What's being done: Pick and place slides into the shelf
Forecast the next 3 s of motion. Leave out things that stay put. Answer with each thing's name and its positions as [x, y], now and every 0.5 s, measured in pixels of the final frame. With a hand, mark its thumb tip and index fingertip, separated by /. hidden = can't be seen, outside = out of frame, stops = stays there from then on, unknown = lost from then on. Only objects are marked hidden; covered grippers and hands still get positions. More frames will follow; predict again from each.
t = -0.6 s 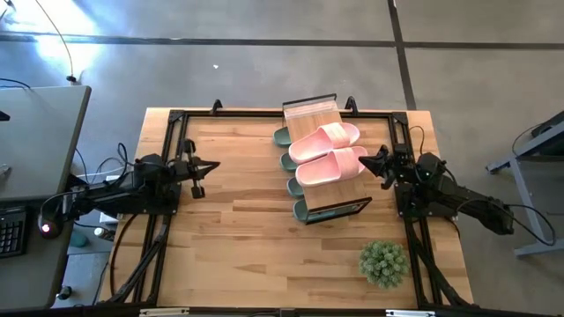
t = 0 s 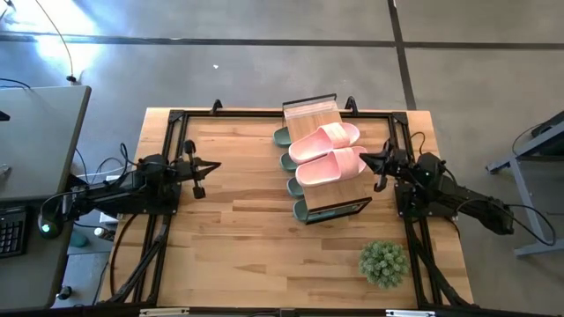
human hand: outside outside outside [4, 258]/[18, 249] [30, 234]/[40, 220] [32, 225]/[41, 211] [32, 225]/[41, 211]

